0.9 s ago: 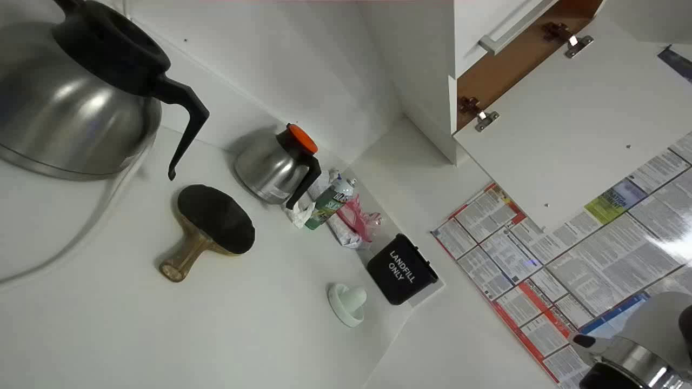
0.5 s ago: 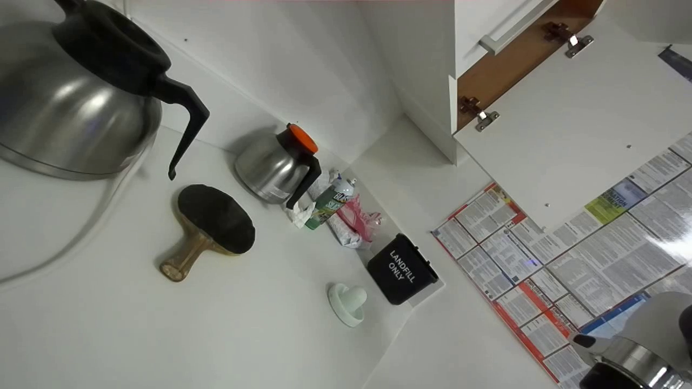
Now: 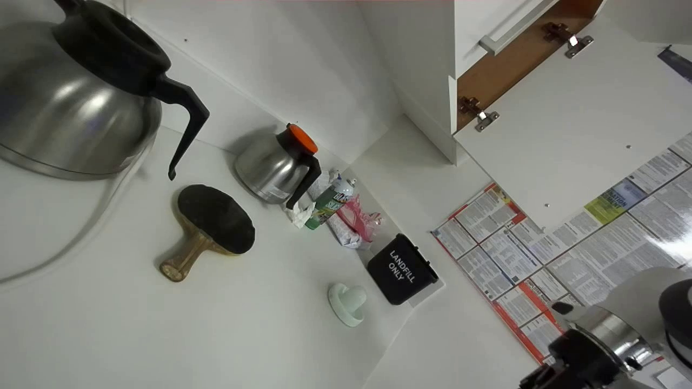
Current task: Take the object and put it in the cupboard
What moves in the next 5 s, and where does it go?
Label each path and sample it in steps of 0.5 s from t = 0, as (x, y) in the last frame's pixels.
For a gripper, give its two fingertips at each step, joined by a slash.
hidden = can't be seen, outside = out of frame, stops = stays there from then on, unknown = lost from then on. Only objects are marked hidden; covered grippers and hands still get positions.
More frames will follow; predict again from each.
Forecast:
pale green air hockey pusher: (347, 303) (347, 303) (347, 303) (348, 303) (352, 304) (358, 297) (389, 256) (416, 241) (437, 207) (456, 168) (471, 132)
black two-finger gripper: outside (396, 310)/(412, 317) (369, 292)/(390, 301) (350, 283)/(372, 291) (350, 287)/(366, 291) (356, 279)/(369, 282) (386, 237)/(402, 243) (412, 220)/(430, 227) (433, 186)/(451, 194) (452, 147)/(472, 156) (470, 111)/(488, 123)

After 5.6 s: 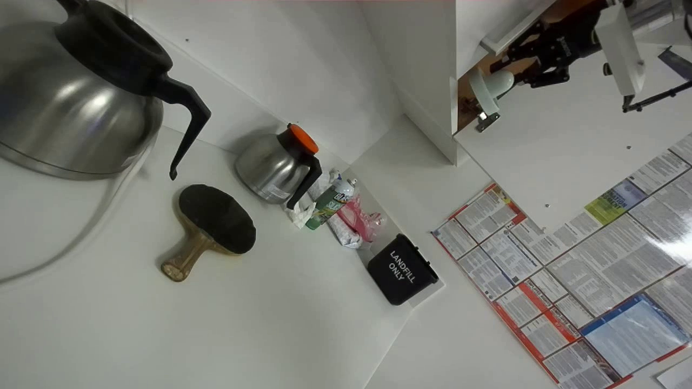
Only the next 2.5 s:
pale green air hockey pusher: (489, 90) (475, 89) (462, 89) stops
black two-finger gripper: (491, 68)/(508, 82) (492, 60)/(510, 76) (493, 53)/(513, 70) (511, 70)/(533, 89) (540, 104)/(564, 124) (569, 138)/(596, 159)

